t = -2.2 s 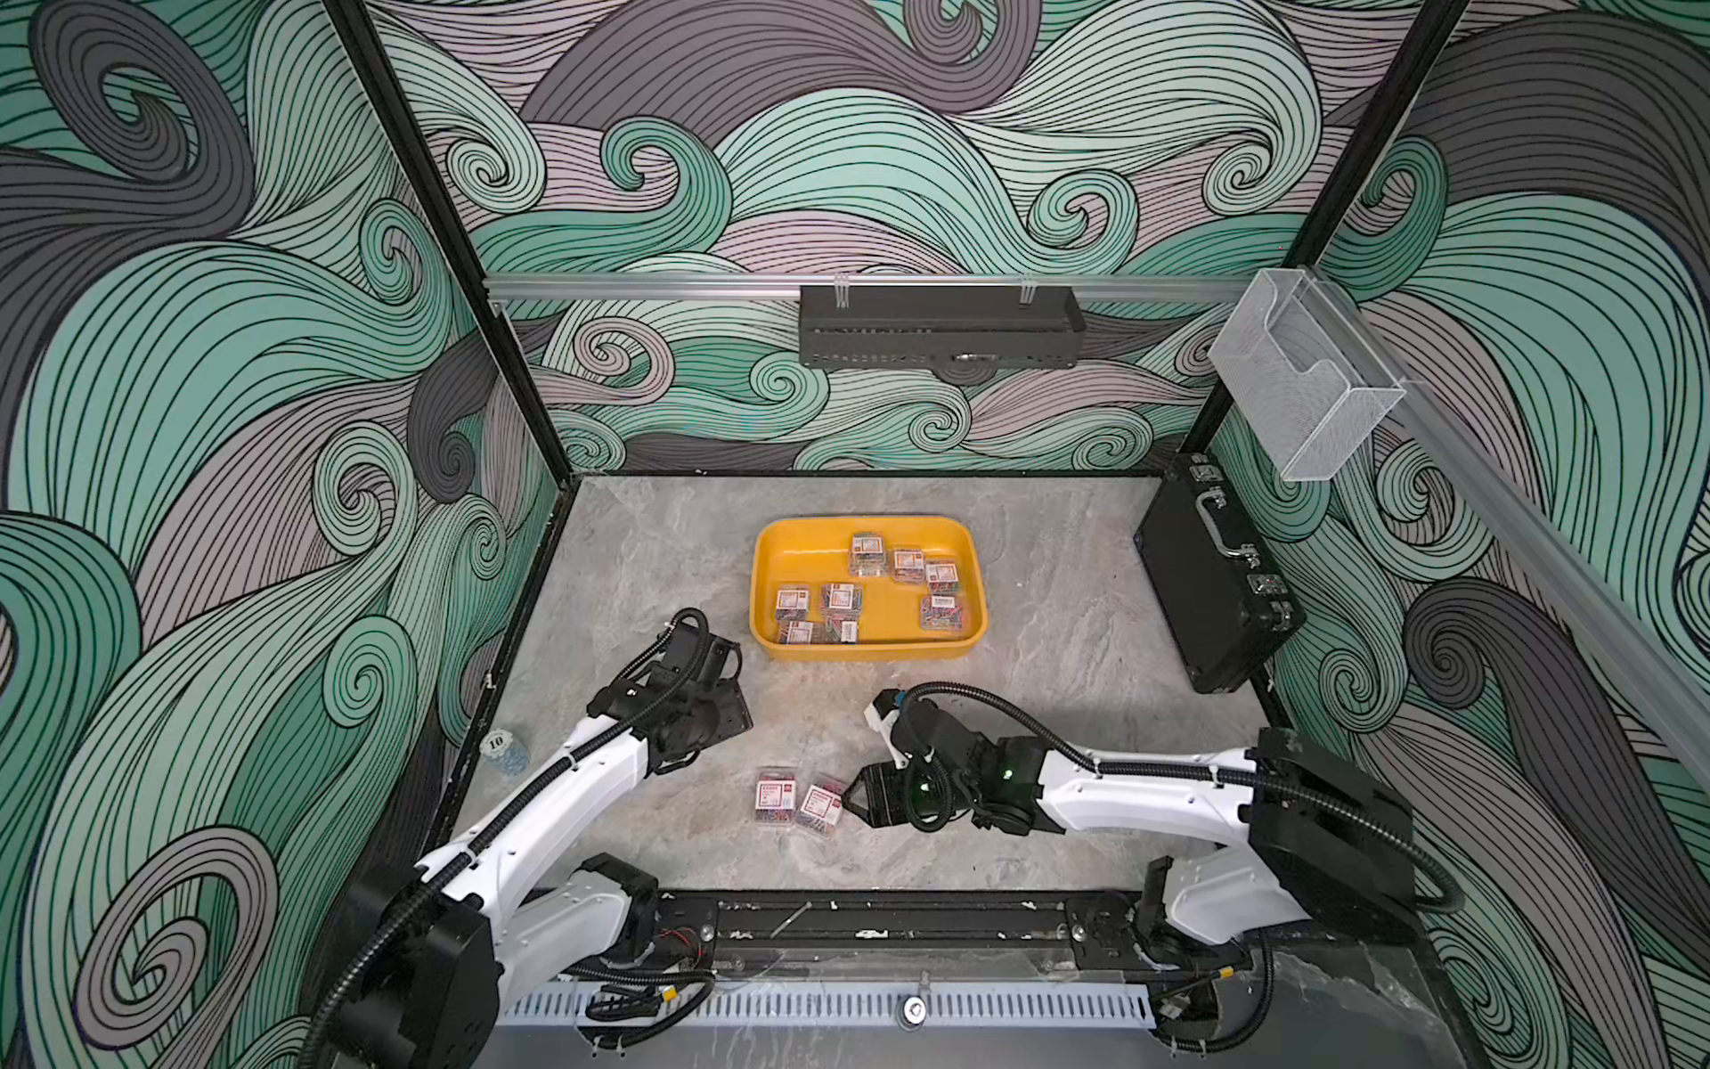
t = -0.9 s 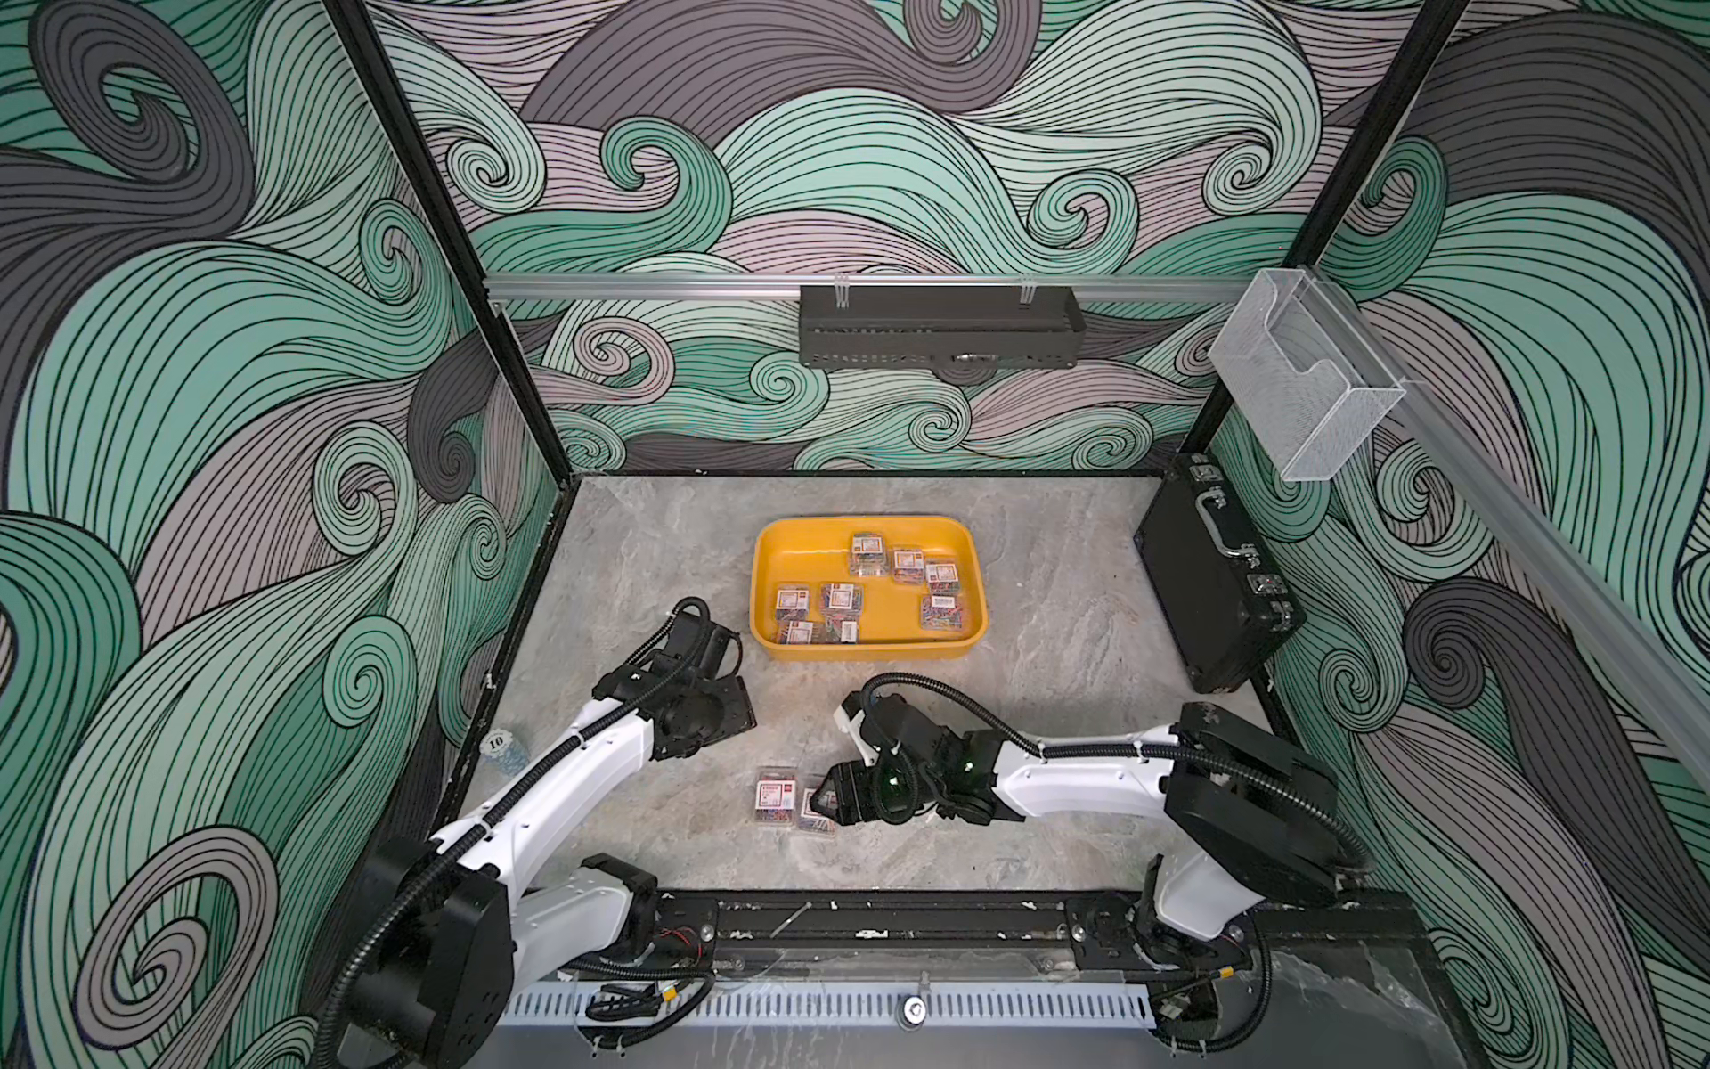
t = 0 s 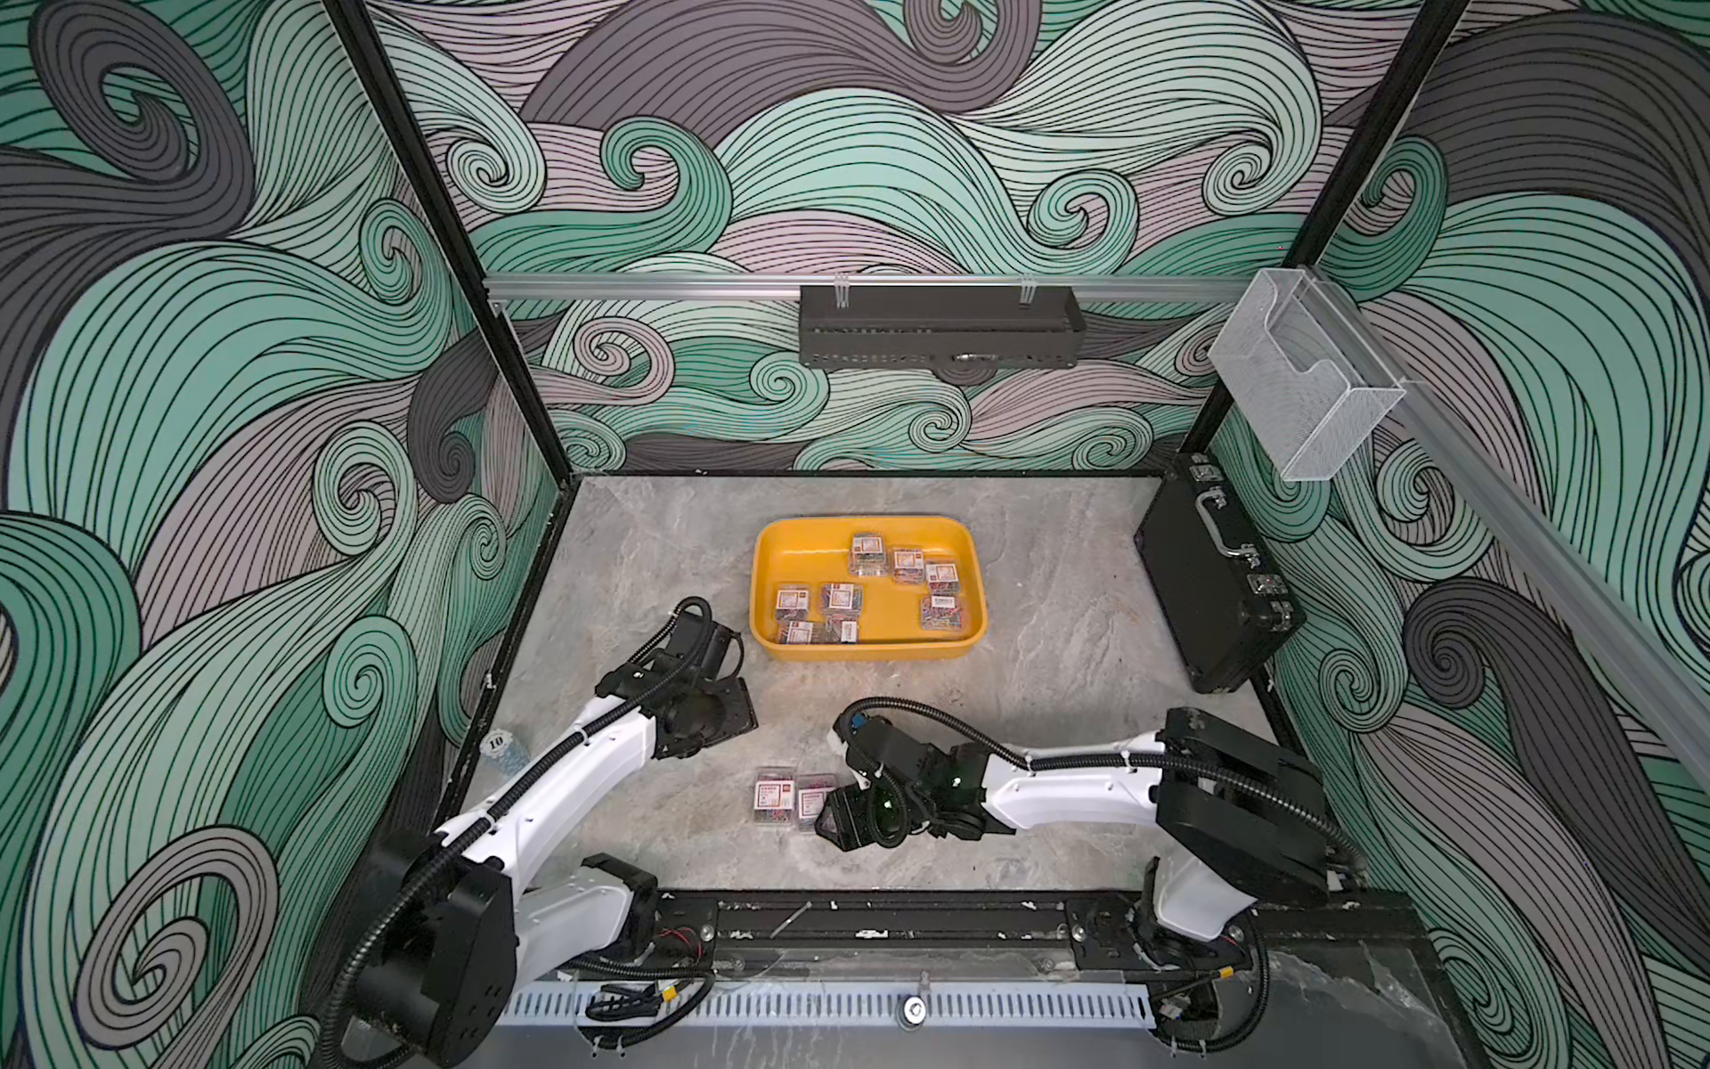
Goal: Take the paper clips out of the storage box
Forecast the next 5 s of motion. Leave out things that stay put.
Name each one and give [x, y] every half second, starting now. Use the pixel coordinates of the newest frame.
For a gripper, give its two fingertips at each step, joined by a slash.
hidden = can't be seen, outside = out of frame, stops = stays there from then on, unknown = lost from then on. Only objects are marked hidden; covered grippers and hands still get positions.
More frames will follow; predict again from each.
robot's left gripper: [709, 732]/[750, 714] [709, 732]/[750, 715] [709, 732]/[750, 715] [709, 732]/[750, 715] [712, 733]/[752, 716] [712, 733]/[753, 716] [713, 733]/[753, 717] [714, 733]/[755, 717] [715, 731]/[755, 715] [723, 628]/[760, 615] [737, 591]/[761, 586]
robot's right gripper: [818, 828]/[849, 818] [814, 838]/[848, 821] [812, 838]/[846, 820] [809, 835]/[843, 818] [807, 833]/[846, 810] [807, 834]/[842, 810] [805, 838]/[840, 811] [807, 838]/[842, 810] [806, 838]/[841, 809] [829, 775]/[868, 749] [895, 698]/[938, 687]

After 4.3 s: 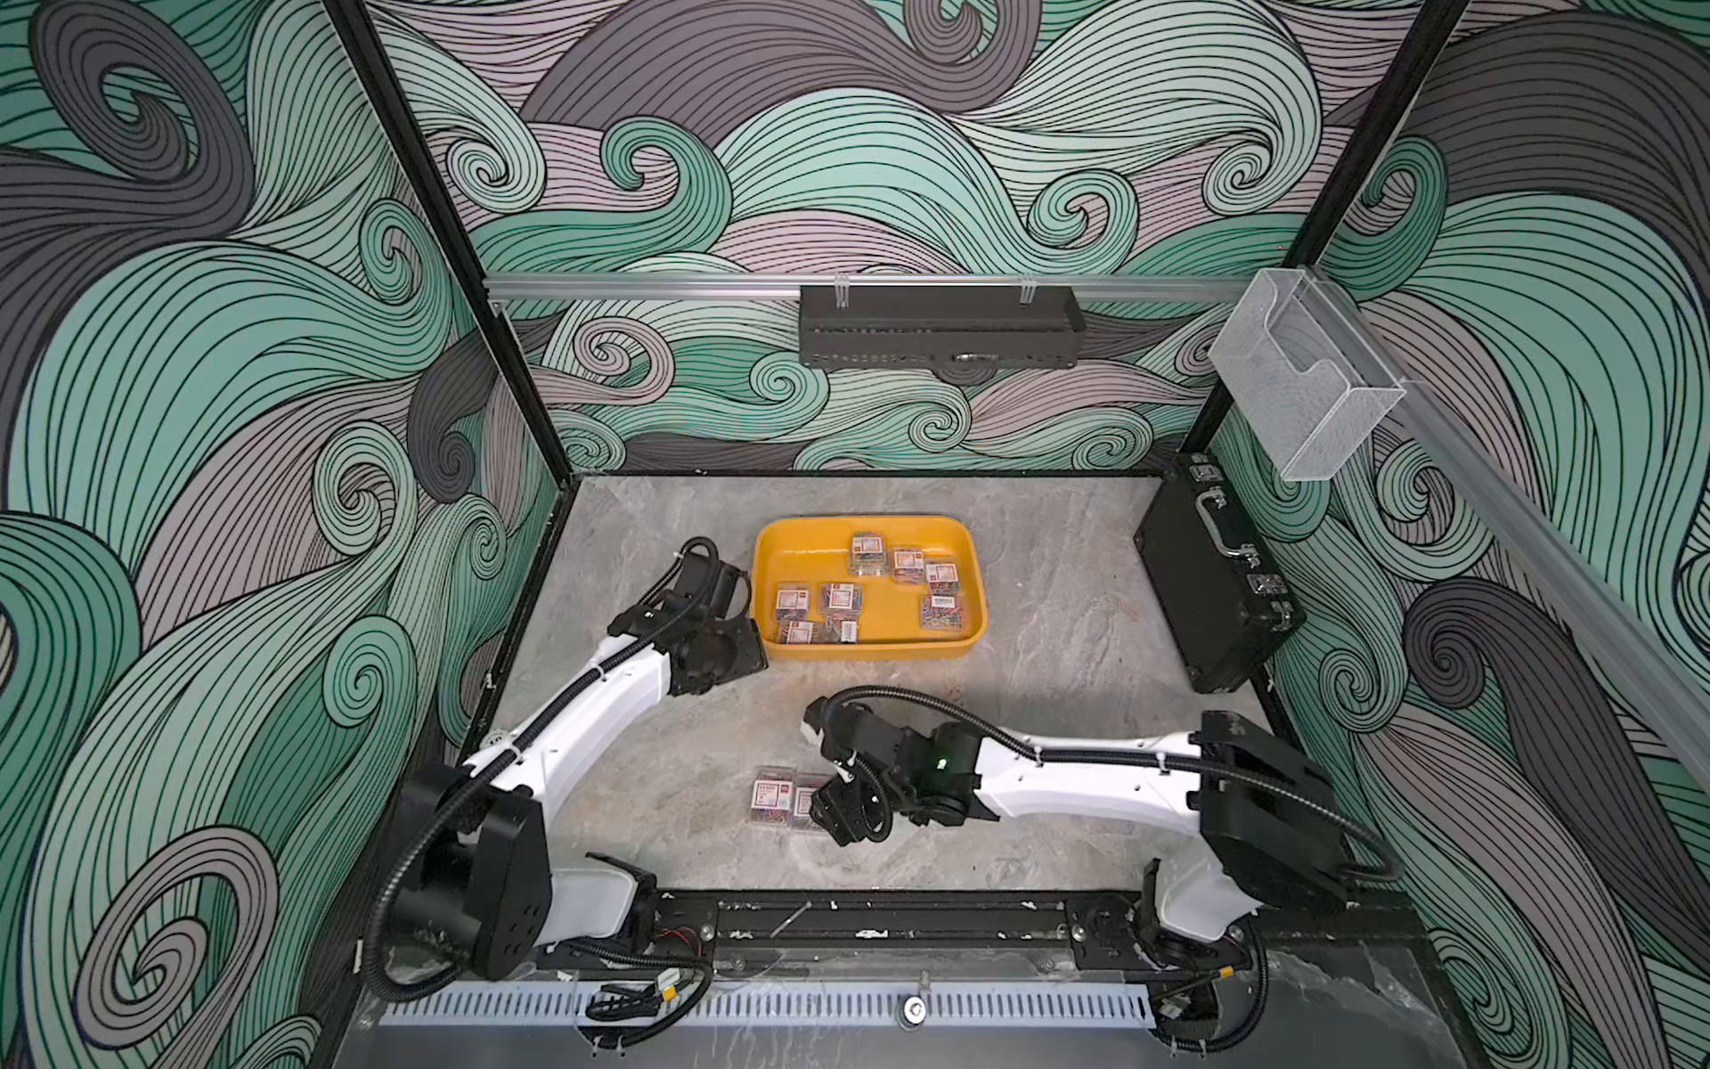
robot's left gripper: [720, 669]/[760, 655] [734, 588]/[764, 580] [740, 602]/[755, 600] [748, 602]/[754, 601] [743, 603]/[748, 603] [740, 602]/[765, 600] [762, 580]/[802, 577] [764, 597]/[804, 597] stops
robot's right gripper: [814, 816]/[850, 786] [872, 717]/[914, 701] [913, 681]/[957, 674] [912, 677]/[956, 669] [911, 676]/[955, 669] [910, 677]/[953, 670] [911, 676]/[955, 669] [917, 673]/[961, 666] stops

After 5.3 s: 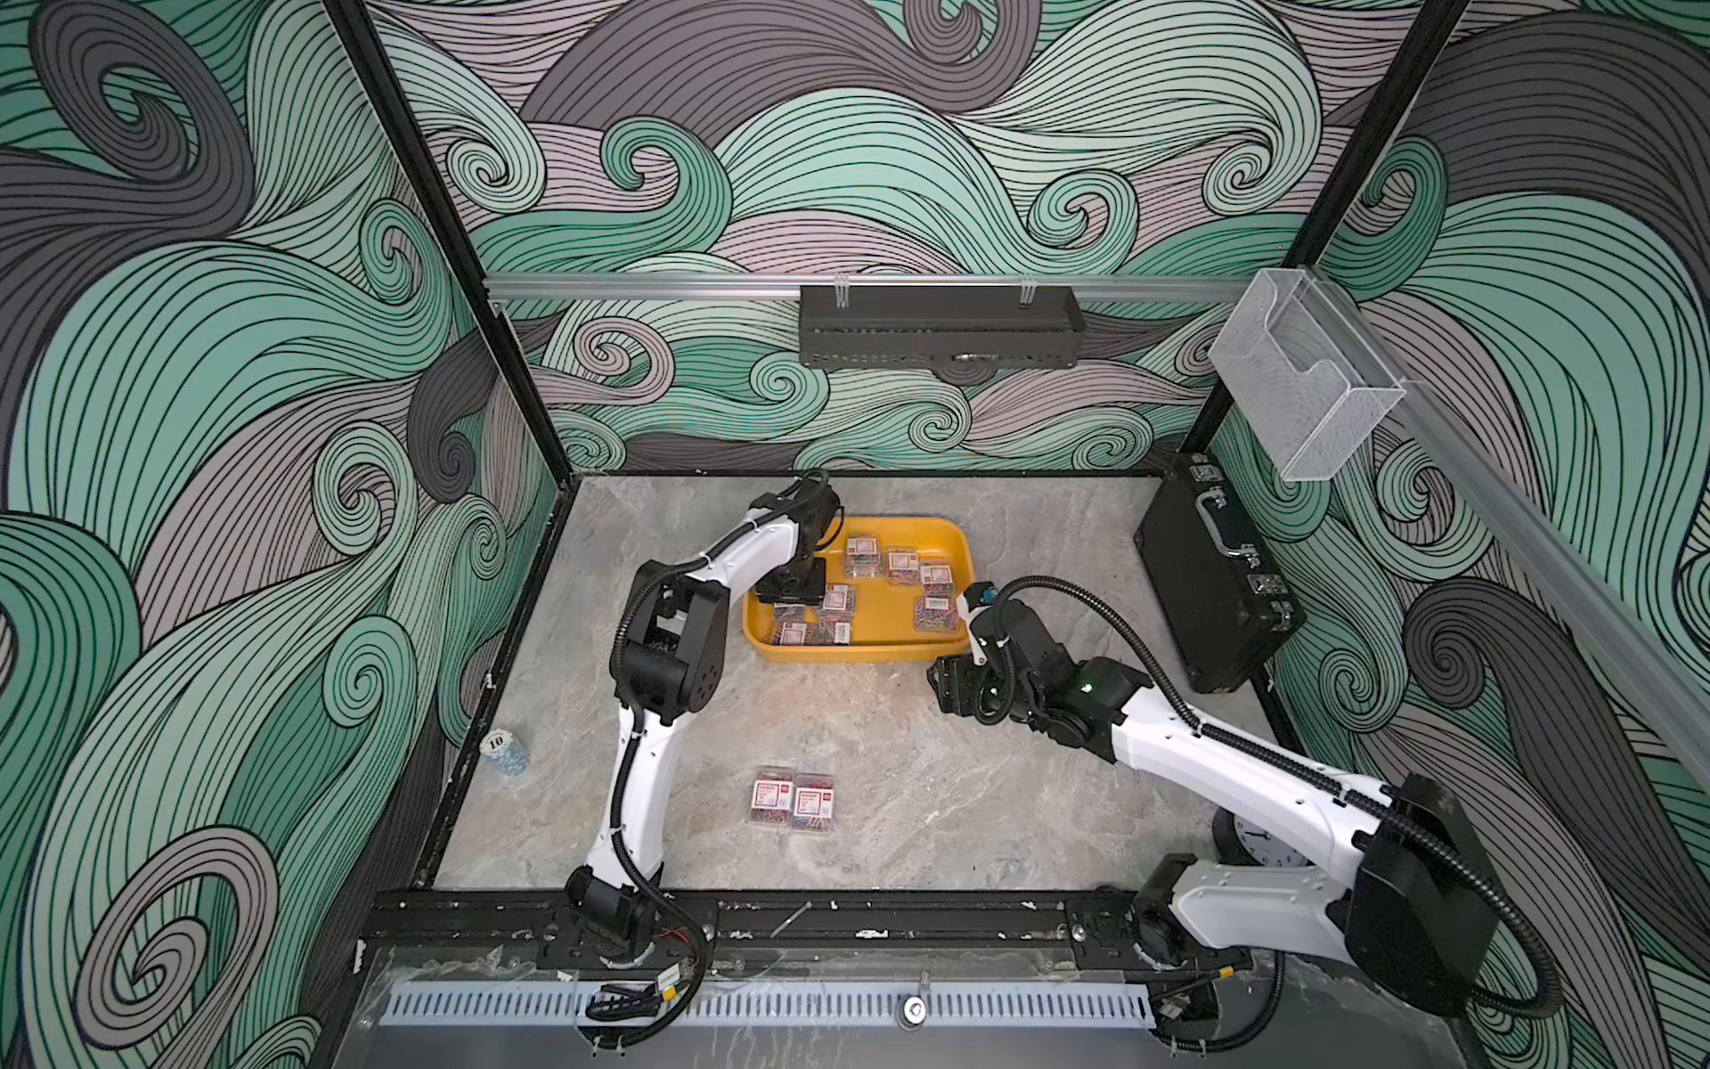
clear paper clip box with red label: [788, 607] [795, 590] [796, 606] [782, 641] [781, 677] [779, 714] [778, 743] stops
robot's left gripper: [778, 601]/[806, 602] [784, 574]/[813, 575] [779, 592]/[810, 593] [767, 631]/[799, 632] [741, 705]/[775, 704] [757, 728]/[789, 727] [766, 738]/[798, 739] [767, 742]/[799, 743] [763, 741]/[799, 744] [759, 733]/[804, 736] [765, 671]/[812, 674]

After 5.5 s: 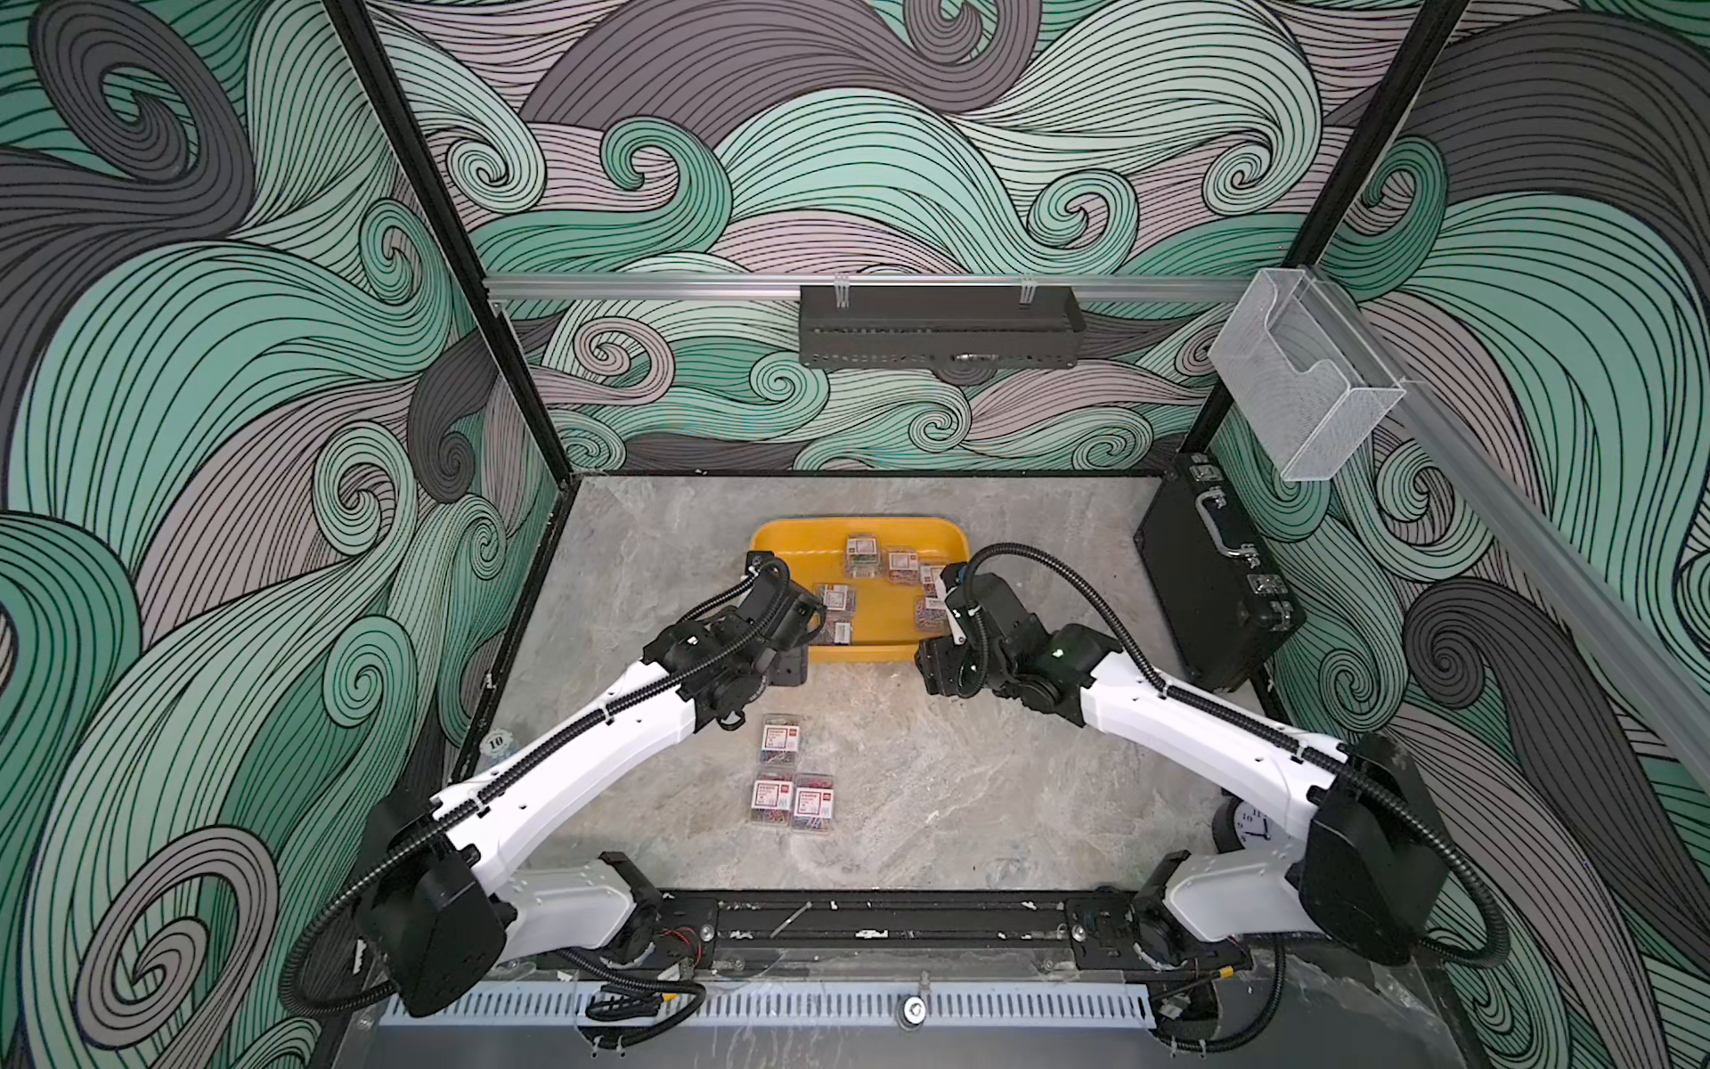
robot's right gripper: [917, 660]/[962, 651] [890, 641]/[931, 628] [853, 628]/[889, 607] [824, 623]/[858, 592] [818, 613]/[849, 582] [820, 601]/[849, 580] [802, 575]/[834, 566] [808, 591]/[847, 579] [808, 598]/[845, 587] [796, 596]/[830, 588] [814, 596]/[848, 588]

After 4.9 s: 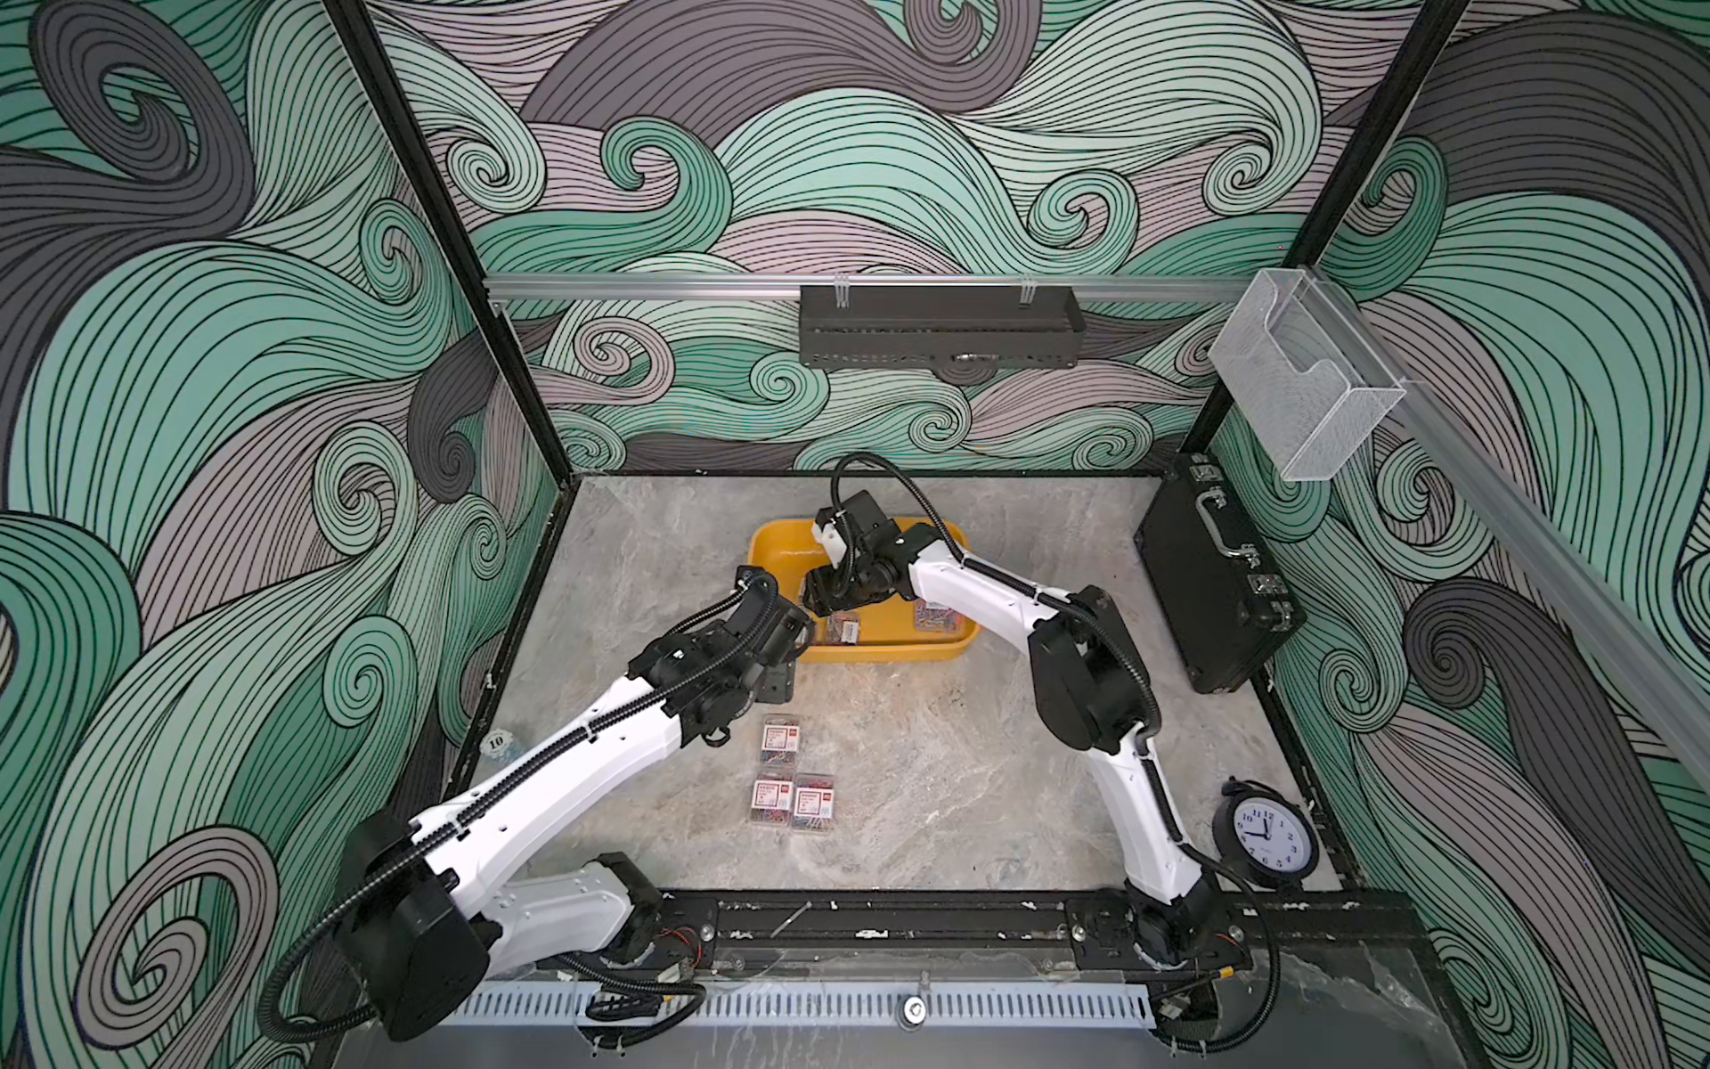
robot's left gripper: [727, 657]/[780, 660] [750, 625]/[801, 627] [773, 597]/[816, 599] [786, 587]/[827, 588] [791, 595]/[829, 598] [796, 592]/[830, 594] [798, 593]/[826, 594] [795, 571]/[823, 573] [791, 574]/[820, 576] [779, 600]/[811, 602] [780, 680]/[814, 681]
robot's right gripper: [806, 601]/[840, 593] [857, 606]/[895, 595] [916, 638]/[958, 628] stops

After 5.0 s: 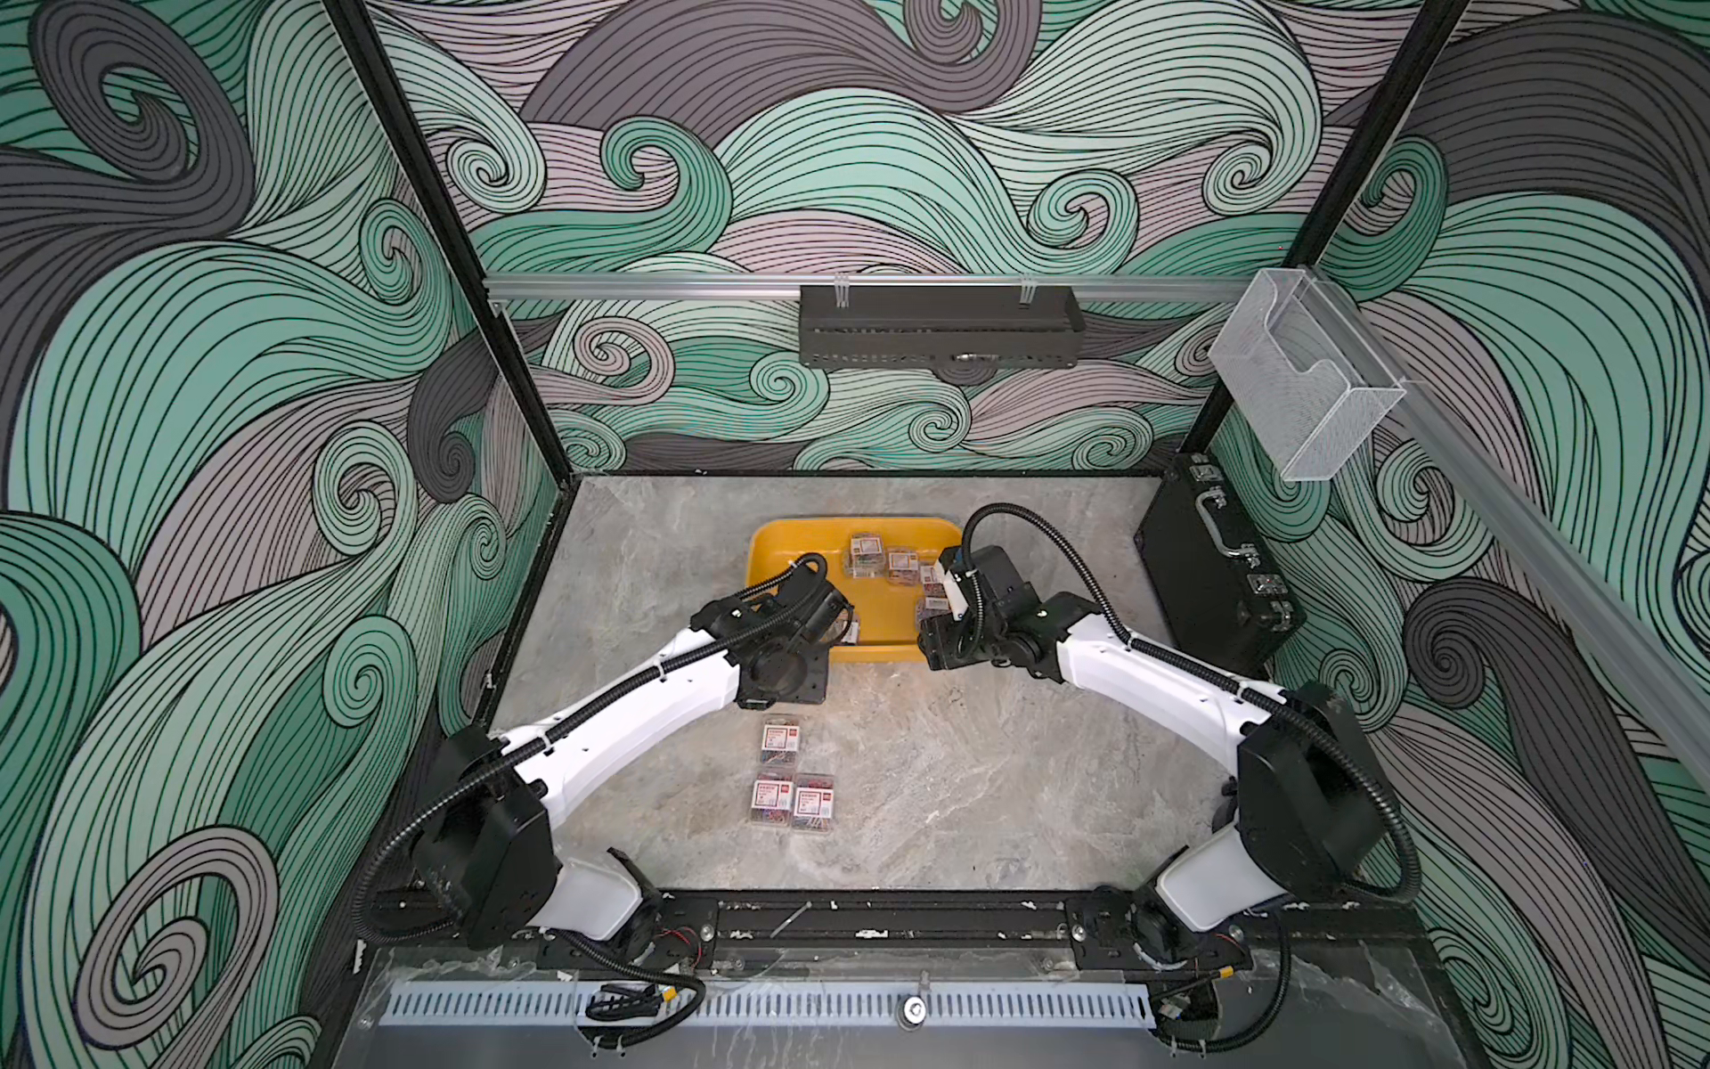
robot's left gripper: [780, 680]/[814, 681] [799, 735]/[833, 736] [807, 744]/[840, 744] [807, 745]/[840, 746] [805, 747]/[838, 747] [805, 751]/[838, 752] [802, 751]/[837, 754] [798, 752]/[835, 754] [799, 749]/[840, 752] [807, 734]/[849, 738] [804, 723]/[845, 730]

